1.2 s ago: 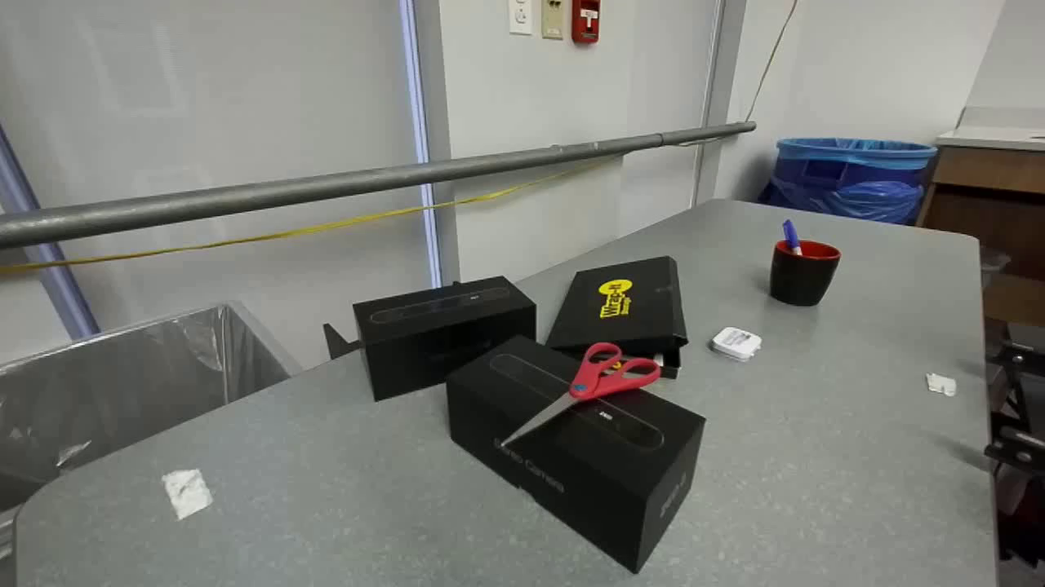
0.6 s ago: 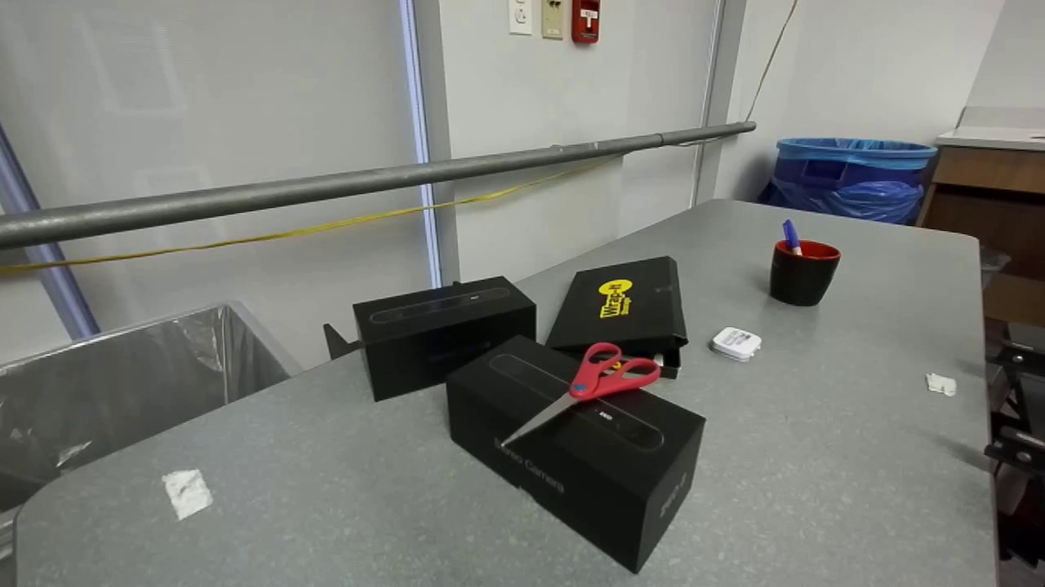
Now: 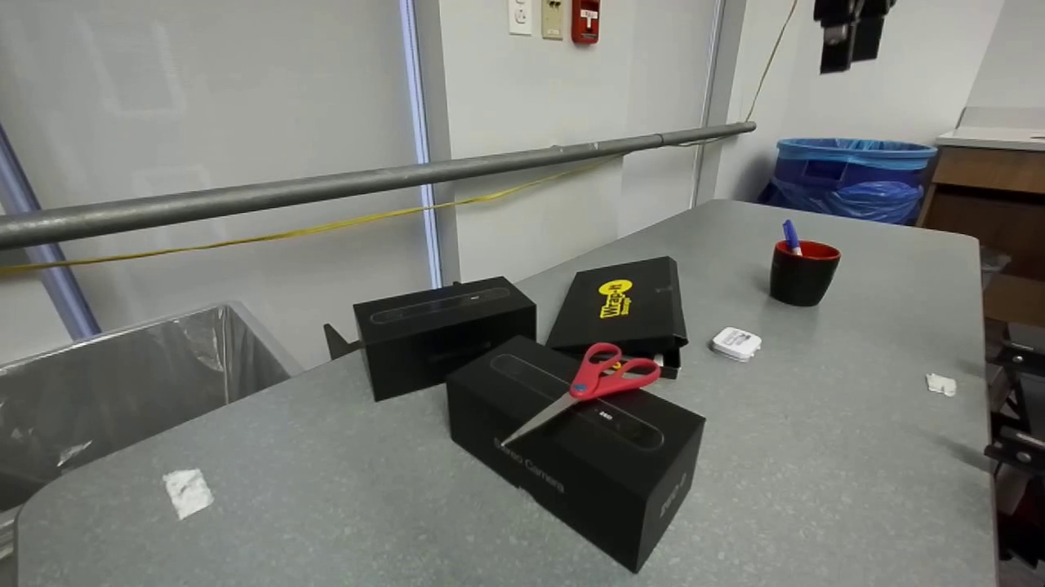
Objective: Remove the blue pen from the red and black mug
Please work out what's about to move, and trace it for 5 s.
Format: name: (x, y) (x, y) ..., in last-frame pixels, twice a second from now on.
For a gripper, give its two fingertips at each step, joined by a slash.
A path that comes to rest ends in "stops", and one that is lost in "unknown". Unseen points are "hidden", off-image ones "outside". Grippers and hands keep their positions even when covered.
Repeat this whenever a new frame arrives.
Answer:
blue-capped marker pen: (800, 259) (800, 259) (800, 259) (800, 259) (800, 259) (800, 259) (800, 259) (798, 255) (802, 216) (817, 212) (837, 242)
gripper: (862, 58)/(834, 70) (863, 143)/(827, 157) (861, 143)/(825, 157) (847, 184)/(804, 198) (829, 208)/(782, 220) (812, 220)/(762, 232) (798, 232)/(771, 238) (788, 226)/(783, 227) (793, 193)/(791, 193) (812, 138)/(809, 138) (813, 175)/(811, 175)

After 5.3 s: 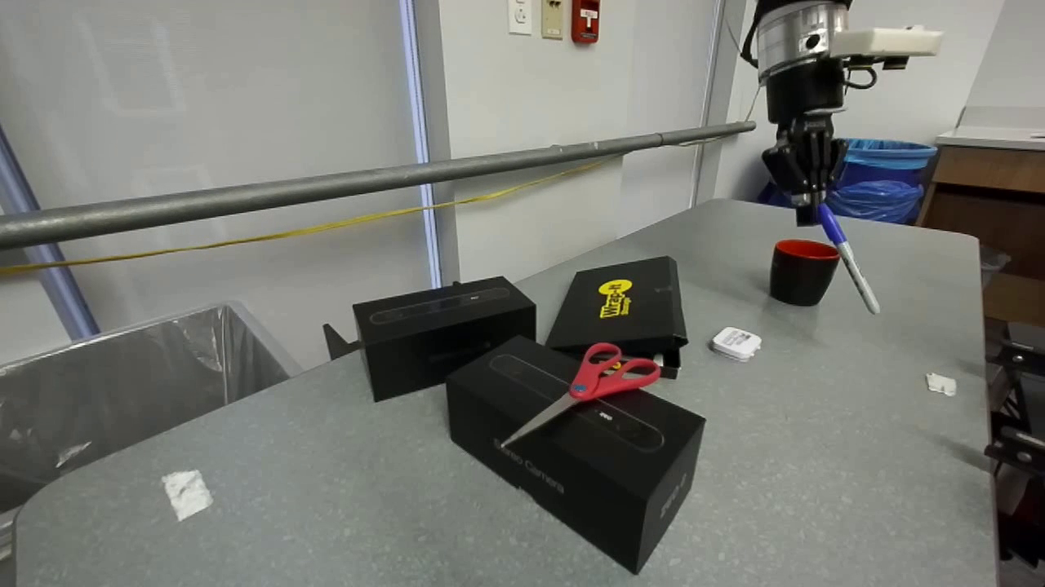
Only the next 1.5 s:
blue-capped marker pen: (847, 258) (837, 298) (804, 308) (802, 321)
gripper: (812, 224)/(810, 224) (800, 268)/(798, 269) (770, 275)/(767, 277) (768, 262)/(738, 274)

